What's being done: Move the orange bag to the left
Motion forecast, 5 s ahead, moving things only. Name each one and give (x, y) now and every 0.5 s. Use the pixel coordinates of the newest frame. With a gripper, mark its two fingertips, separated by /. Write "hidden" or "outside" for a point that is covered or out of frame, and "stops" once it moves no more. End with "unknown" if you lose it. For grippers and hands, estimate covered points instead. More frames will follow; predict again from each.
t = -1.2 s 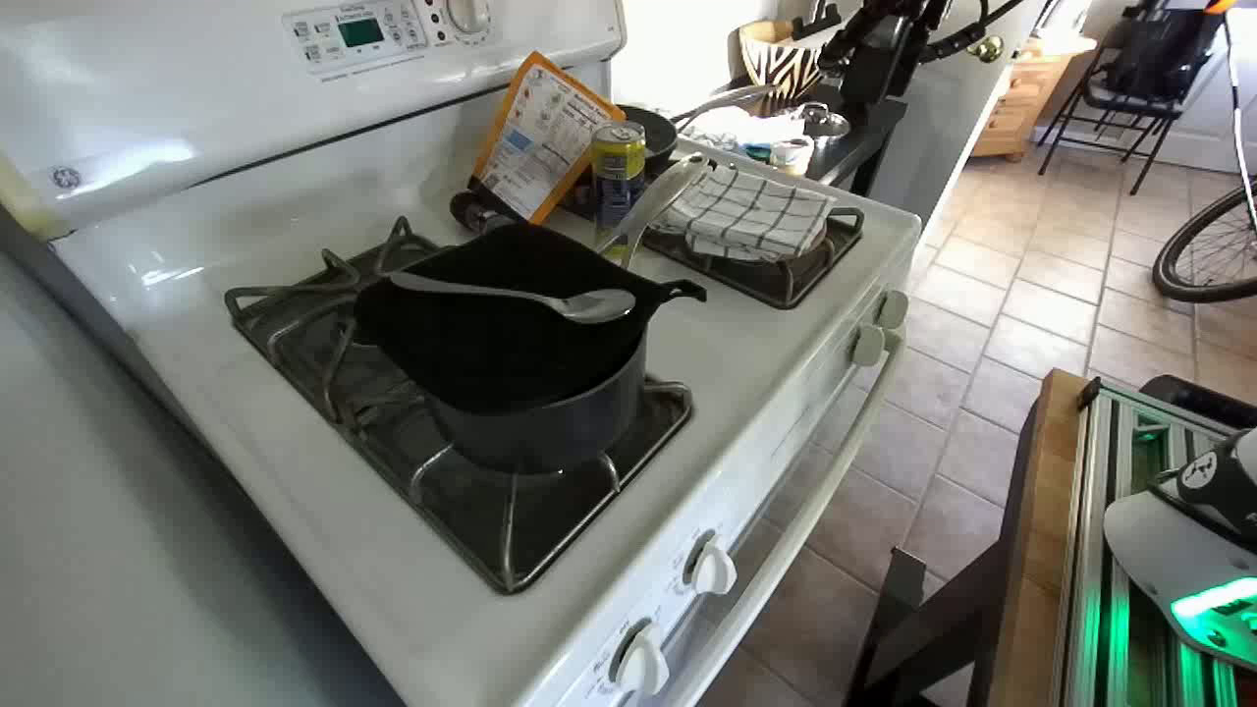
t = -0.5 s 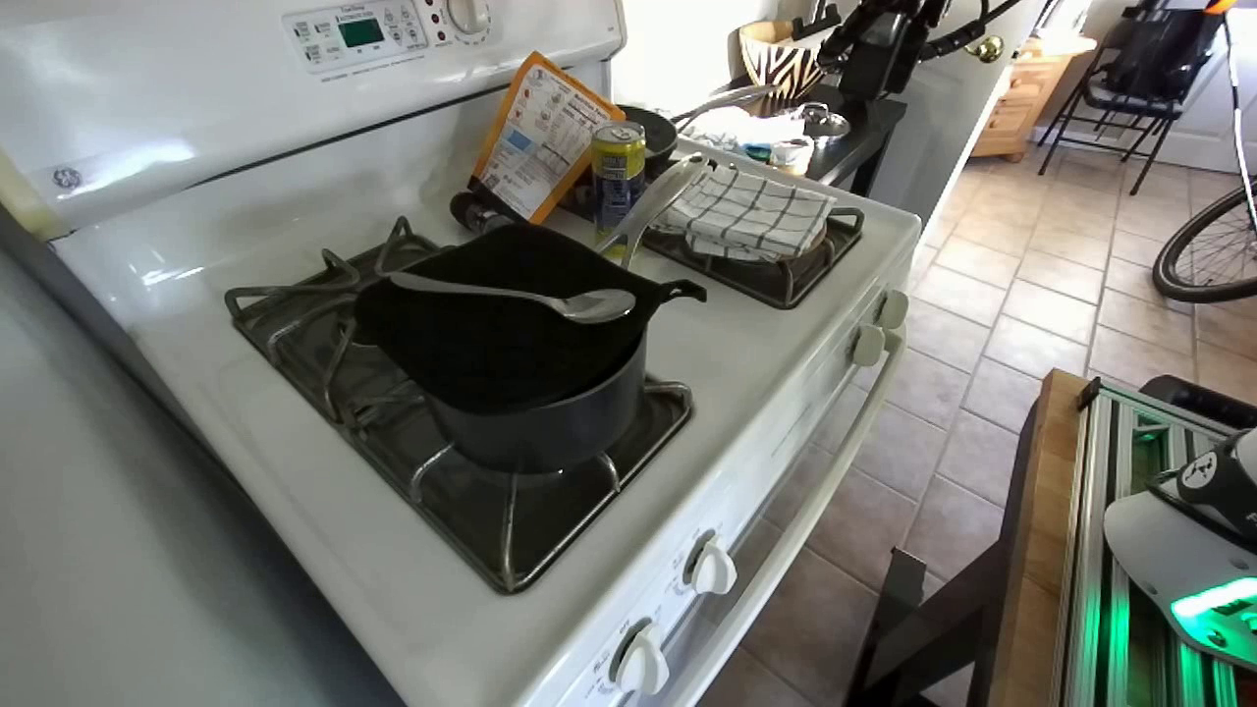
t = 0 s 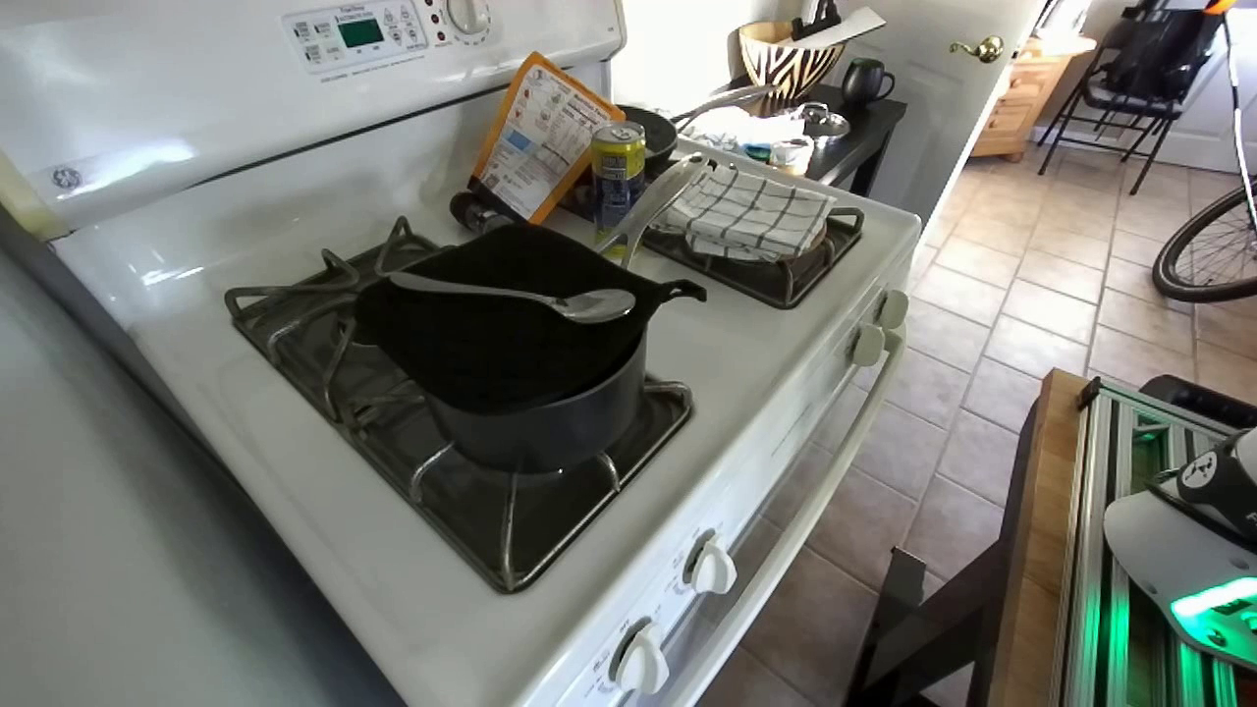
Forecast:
orange bag: (544, 141) (544, 141) (544, 141) (544, 141) (544, 141) (544, 141) (542, 141) (527, 134) (494, 99) (460, 64) (438, 49)
black robot gripper: outside outside outside outside (593, 38)/(616, 34) (565, 67)/(601, 49) (550, 77)/(584, 71) (550, 83)/(562, 77) outside outside outside

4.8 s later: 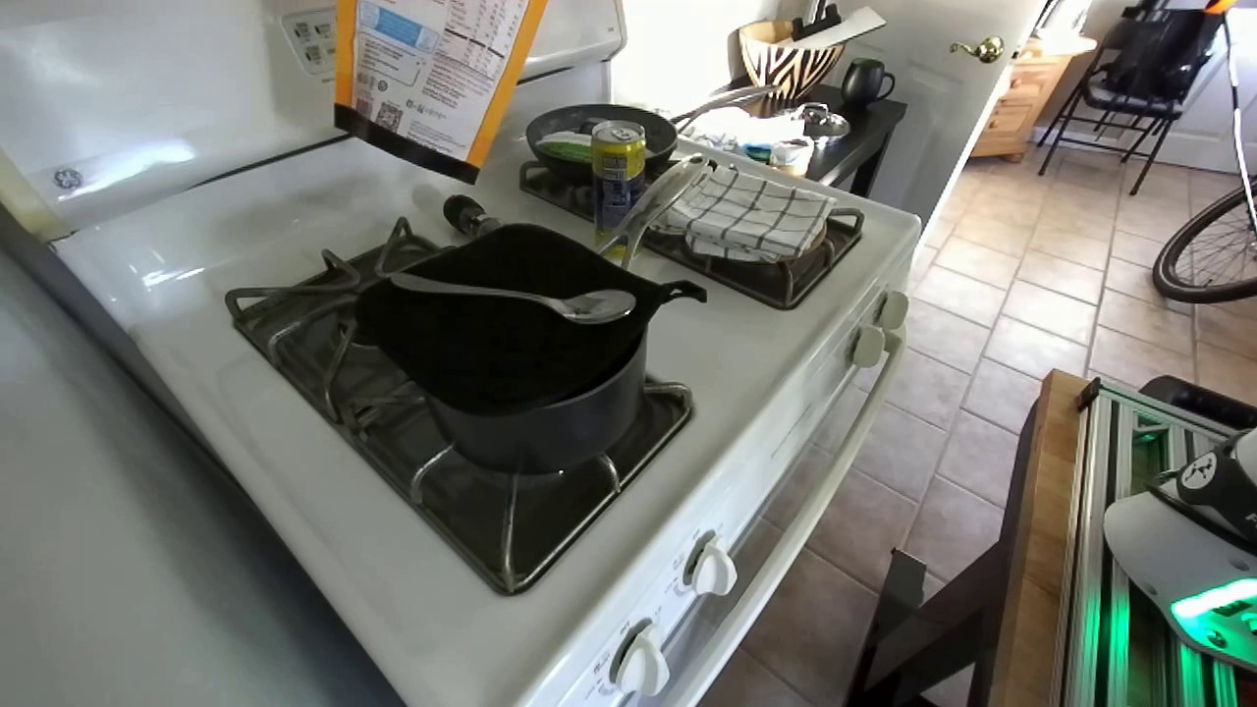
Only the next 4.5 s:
orange bag: (440, 43) (435, 57) (430, 71) (408, 81) (372, 107) (355, 138) (352, 159) (349, 177) stops
black robot gripper: outside outside outside outside (347, 19)/(354, 12) (331, 56)/(337, 46) (327, 81)/(333, 68) (324, 100)/(330, 86) outside outside

